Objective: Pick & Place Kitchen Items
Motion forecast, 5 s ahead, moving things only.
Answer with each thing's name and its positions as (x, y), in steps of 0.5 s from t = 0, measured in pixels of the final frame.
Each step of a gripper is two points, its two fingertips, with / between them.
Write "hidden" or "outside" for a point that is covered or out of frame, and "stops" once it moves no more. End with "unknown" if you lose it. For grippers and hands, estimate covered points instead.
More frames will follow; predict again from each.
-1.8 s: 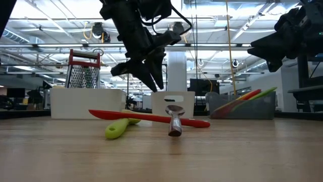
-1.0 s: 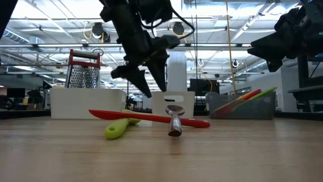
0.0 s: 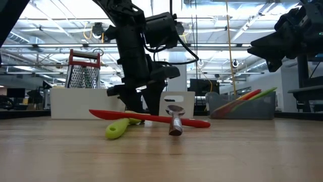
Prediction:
knife with pale yellow handle: (155, 117) (155, 112) (155, 92) (128, 62) (105, 38) (71, 60) (70, 75) (77, 83) (82, 89) (83, 92) (84, 96)
robot's left gripper: (143, 125)/(155, 123) (148, 120)/(151, 120) (154, 97)/(157, 96) (105, 61)/(106, 60) (91, 39)/(92, 39) (51, 66)/(50, 66) (68, 76)/(67, 76) (69, 82)/(68, 83) (68, 87)/(67, 88) (66, 84)/(62, 87) (67, 65)/(67, 62)
robot's right gripper: (251, 52)/(249, 58) (251, 52)/(249, 58) (251, 52)/(249, 58) (251, 52)/(249, 58) (251, 53)/(248, 59) (251, 53)/(248, 58) (249, 42)/(247, 48) stops

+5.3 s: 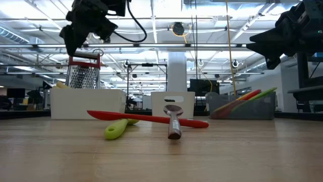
metal ice cream scoop: (174, 122) (174, 122) (174, 122) (174, 122) (174, 122) (174, 122) (174, 122) (173, 122) (173, 122) (176, 104) (180, 87)
robot's left gripper: (66, 55)/(73, 47) (97, 48)/(111, 35) (125, 35)/(145, 15) (143, 36)/(159, 13) (152, 61)/(178, 41) (165, 94)/(196, 74) (163, 104)/(192, 87) (165, 133)/(198, 115) (153, 148)/(186, 134) (167, 142)/(173, 140) (176, 115)/(179, 113)

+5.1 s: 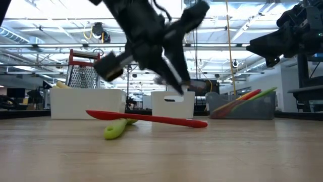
metal ice cream scoop: (180, 83) (190, 28) (188, 39) (171, 56) (169, 64) (172, 75) (174, 84) (173, 93) (172, 106) stops
robot's left gripper: (184, 93)/(186, 91) (196, 32)/(197, 31) (194, 38)/(195, 37) (175, 58)/(176, 56) (173, 59)/(174, 57) (182, 77)/(183, 77) (179, 83)/(180, 82) (177, 86)/(181, 82) (183, 73)/(188, 65) (196, 36)/(201, 25) (209, 8)/outside

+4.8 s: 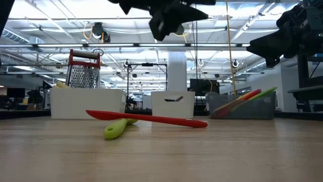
red silicone spoon: (146, 118) (146, 118) (146, 118) (146, 118) (146, 118) (146, 118) (146, 118) (146, 118) (146, 118) (146, 118) (154, 99)
robot's left gripper: (206, 17)/(213, 3) (182, 24)/(200, 11) (154, 51)/(175, 39) (166, 48)/(183, 37) (172, 74)/(185, 66) (171, 79)/(181, 69) (172, 70)/(192, 54) (153, 87)/(164, 79) (156, 86)/(158, 83) (148, 124)/(146, 129) (150, 132)/(149, 133)

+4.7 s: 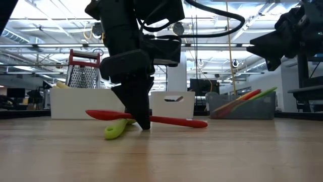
red silicone spoon: (146, 118) (160, 86) (174, 53) (189, 20) (190, 16) (185, 21) (174, 28) (163, 29) (158, 31) (163, 28) (173, 31)
robot's left gripper: (147, 132)/(145, 137) (151, 128)/(151, 129) (176, 75)/(177, 75) (199, 21)/(200, 19) (201, 17)/(202, 15) (198, 22)/(199, 20) (181, 28)/(182, 27) (167, 34)/(168, 33) (163, 39)/(163, 39) (164, 31)/(164, 31) (171, 39)/(170, 39)
robot's right gripper: (250, 44)/(247, 49) (249, 42)/(247, 50) (249, 41)/(247, 49) (249, 22)/(247, 30) (252, 14)/(248, 22) (254, 8)/(250, 17) outside/(244, 2) (222, 15)/(221, 16) (215, 27)/(213, 29) (227, 12)/(222, 21) (220, 10)/(217, 22)

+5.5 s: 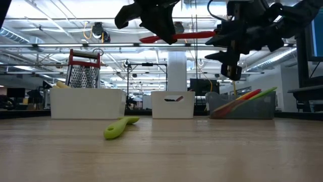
red silicone spoon: (179, 36) (181, 41) (187, 47) (192, 47) (188, 51) (191, 50) (190, 50) (194, 48) (192, 50) (189, 52) (188, 50)
robot's left gripper: (174, 42)/(173, 42) (177, 43)/(176, 43) (185, 54)/(184, 54) (191, 50)/(190, 51) (183, 56)/(182, 57) (188, 53)/(187, 54) (185, 54)/(184, 55) (195, 45)/(191, 50) (188, 42)/(185, 50) (172, 47)/(172, 54) (141, 60)/(144, 65)
robot's right gripper: (205, 42)/(204, 54) (201, 32)/(200, 53) (203, 40)/(203, 60) (198, 42)/(198, 63) (196, 45)/(196, 62) (195, 45)/(195, 56) (195, 49)/(195, 53) (194, 47)/(194, 50) (192, 50)/(192, 53) (190, 59)/(190, 62) (191, 58)/(192, 61)

